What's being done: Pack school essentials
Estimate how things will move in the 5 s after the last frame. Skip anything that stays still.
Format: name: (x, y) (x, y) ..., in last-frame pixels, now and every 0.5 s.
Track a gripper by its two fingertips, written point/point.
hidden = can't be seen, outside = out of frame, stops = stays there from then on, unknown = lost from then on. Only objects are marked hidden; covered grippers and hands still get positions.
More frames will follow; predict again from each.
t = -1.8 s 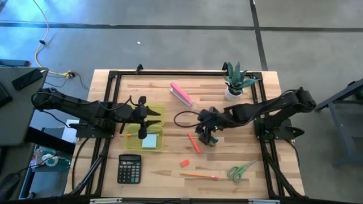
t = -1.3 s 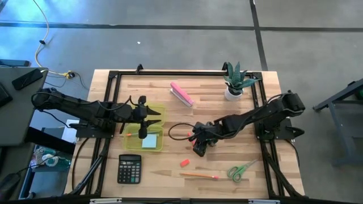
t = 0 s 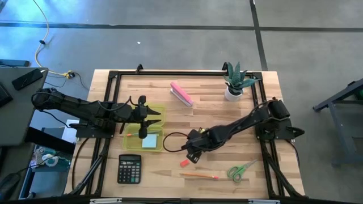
orange-red marker pen: hidden (194, 143) (194, 143) (194, 143) (191, 145) (189, 144) (181, 139) (165, 133) (151, 133) (147, 136) (147, 137)
robot's left gripper: (161, 115)/(161, 120) (161, 115)/(161, 120) (161, 115)/(161, 120) (160, 115)/(161, 120) (159, 116)/(159, 121) (157, 117)/(157, 122) (152, 115)/(152, 120) (145, 104)/(146, 108) (139, 95)/(142, 100) (138, 94)/(141, 98) (140, 97)/(142, 102)
robot's right gripper: (193, 151)/(197, 145) (194, 151)/(199, 146) (195, 152)/(200, 147) (197, 151)/(199, 149) (196, 152)/(197, 151) (195, 150)/(195, 150) (191, 147)/(192, 146) (171, 137)/(171, 136) (155, 136)/(155, 135) (155, 140)/(156, 139) (158, 139)/(159, 133)

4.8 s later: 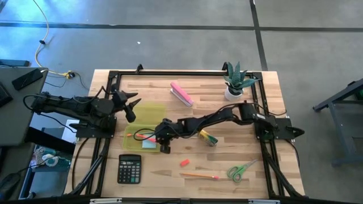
robot's left gripper: (139, 94)/(141, 99) (139, 97)/(142, 103) (138, 93)/(144, 102) (152, 99)/(156, 109) (169, 113)/(173, 124) (178, 130)/(182, 140) (181, 143)/(184, 153) (182, 151)/(185, 162) (184, 156)/(186, 166) (183, 155)/(186, 165) (183, 156)/(184, 162)
robot's right gripper: (156, 142)/(157, 137) (162, 131)/(163, 125) (173, 116)/(174, 110) (190, 108)/(193, 102) (203, 110)/(206, 106) (203, 115)/(207, 110) (204, 117)/(208, 112) stops

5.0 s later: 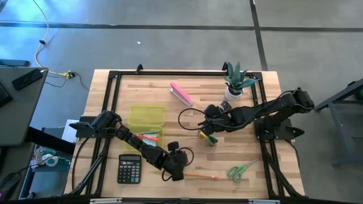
robot's left gripper: (183, 156)/(184, 162) (184, 159)/(184, 161) (182, 158)/(183, 160) (179, 154)/(179, 156) (175, 148)/(175, 150) (160, 134)/(161, 137) (149, 133)/(150, 136) (148, 138)/(149, 140) (148, 137)/(149, 142) (149, 136)/(151, 144) (153, 136)/(154, 144)
robot's right gripper: (205, 117)/(209, 112) (205, 117)/(209, 112) (205, 117)/(209, 112) (205, 117)/(209, 112) (205, 117)/(209, 112) (204, 117)/(208, 112) (203, 120)/(207, 116) (204, 136)/(207, 131) (207, 150)/(209, 144) (208, 159)/(210, 153) (209, 169)/(211, 163)

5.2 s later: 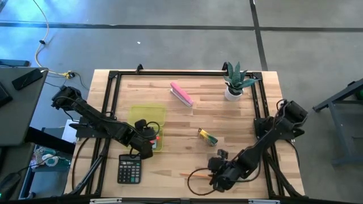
orange pencil with pink cap: (200, 176) (200, 176) (200, 176) (200, 175) (199, 174) (194, 172) (178, 159) (161, 137) (161, 137) (155, 137) (149, 137)
robot's left gripper: (153, 136)/(154, 143) (155, 136)/(156, 144) (155, 136)/(157, 144) (155, 136)/(157, 144) (148, 133)/(149, 140) (140, 121)/(142, 129) (139, 120)/(141, 127) (139, 113)/(142, 120) (139, 106)/(142, 113) stops
robot's right gripper: (209, 176)/(210, 169) (214, 181)/(214, 173) (215, 181)/(215, 173) (216, 178)/(216, 175) (216, 176)/(217, 176) (211, 178)/(211, 177) (191, 162)/(191, 162) (175, 141)/(176, 140) (168, 143)/(168, 143) (156, 145)/(156, 144) (156, 142)/(157, 142)

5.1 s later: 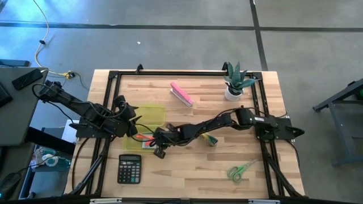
robot's right gripper: (157, 142)/(157, 142) (156, 145)/(159, 141) (154, 145)/(155, 140) (172, 145)/(172, 139) (185, 142)/(186, 137) (203, 144)/(204, 140) (221, 153)/(222, 148) (235, 171)/(235, 163) (238, 178)/(237, 170) (237, 180)/(235, 171) (236, 180)/(234, 172)

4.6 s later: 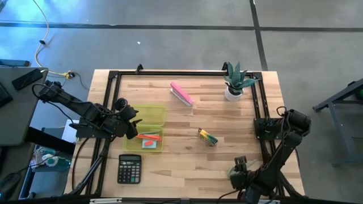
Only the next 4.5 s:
green scissors: (240, 171) (240, 171) (240, 171) hidden hidden hidden hidden (211, 170) (195, 159) (179, 148)
robot's left gripper: (139, 112)/(142, 119) (139, 112)/(142, 119) (139, 112)/(142, 119) (139, 112)/(142, 119) (139, 112)/(142, 119) (139, 112)/(142, 119) (139, 113)/(142, 120) (139, 116)/(141, 123) (138, 119)/(140, 127) (124, 121)/(127, 128)
robot's right gripper: (236, 179)/(234, 171) (236, 180)/(234, 172) (236, 179)/(234, 172) (235, 179)/(233, 174) (233, 179)/(232, 174) (232, 177)/(231, 175) (222, 178)/(222, 175) (204, 173)/(204, 171) (181, 167)/(181, 165) (170, 149)/(170, 146)

